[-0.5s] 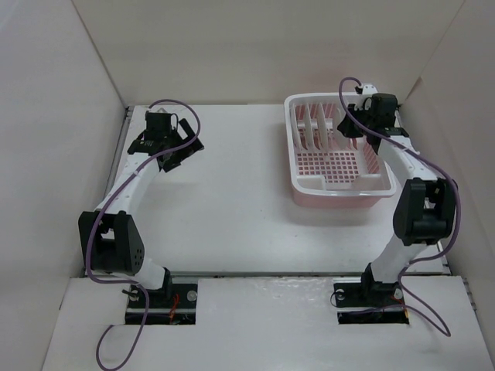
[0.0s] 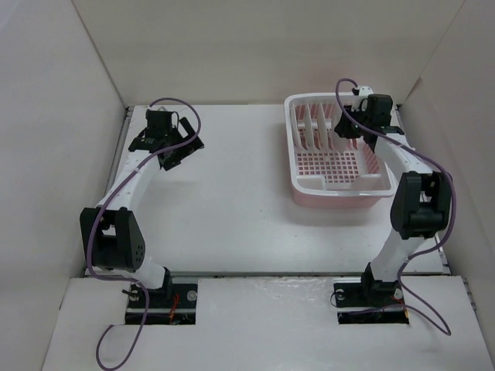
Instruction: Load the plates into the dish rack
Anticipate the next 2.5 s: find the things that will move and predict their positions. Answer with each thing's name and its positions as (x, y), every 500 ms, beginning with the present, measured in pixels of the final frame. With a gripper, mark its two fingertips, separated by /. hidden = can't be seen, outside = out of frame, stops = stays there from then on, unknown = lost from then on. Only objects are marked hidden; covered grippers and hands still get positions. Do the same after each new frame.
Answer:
robot's left gripper: (180, 161)/(202, 146) (180, 161)/(203, 146) (182, 143)/(205, 127) (148, 96)/(174, 78) (133, 99)/(159, 77) (133, 99)/(159, 78)
robot's right gripper: (335, 129)/(340, 129) (332, 123)/(348, 122) (351, 87)/(379, 87) (364, 97)/(398, 96) (408, 116)/(446, 117) (413, 116)/(452, 118)

